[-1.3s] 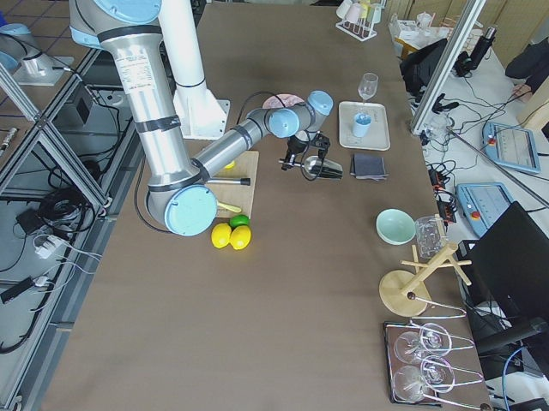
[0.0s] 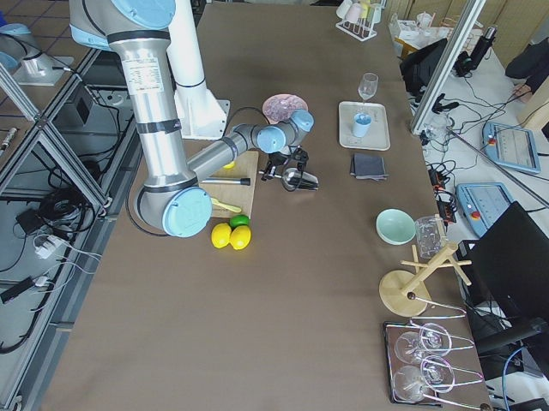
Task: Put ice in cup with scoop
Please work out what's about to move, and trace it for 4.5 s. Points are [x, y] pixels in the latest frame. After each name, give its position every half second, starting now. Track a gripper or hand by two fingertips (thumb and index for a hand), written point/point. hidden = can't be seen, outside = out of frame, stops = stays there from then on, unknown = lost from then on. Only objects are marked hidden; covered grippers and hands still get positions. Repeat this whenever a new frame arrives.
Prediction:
human hand: [514, 90]/[510, 98] [515, 90]/[511, 98] [516, 90]/[512, 98] [516, 90]/[513, 98] [517, 90]/[514, 98] [517, 90]/[514, 98] [517, 90]/[515, 98] [517, 90]/[515, 98] [526, 87]/[525, 93] [537, 82]/[539, 86]
robot's right gripper: [264, 176]/[263, 179] [264, 179]/[264, 182] [267, 170]/[265, 185] [283, 161]/[280, 178] [306, 169]/[306, 188] [309, 209]/[310, 233] [296, 253]/[296, 283] [290, 264]/[291, 294] stops

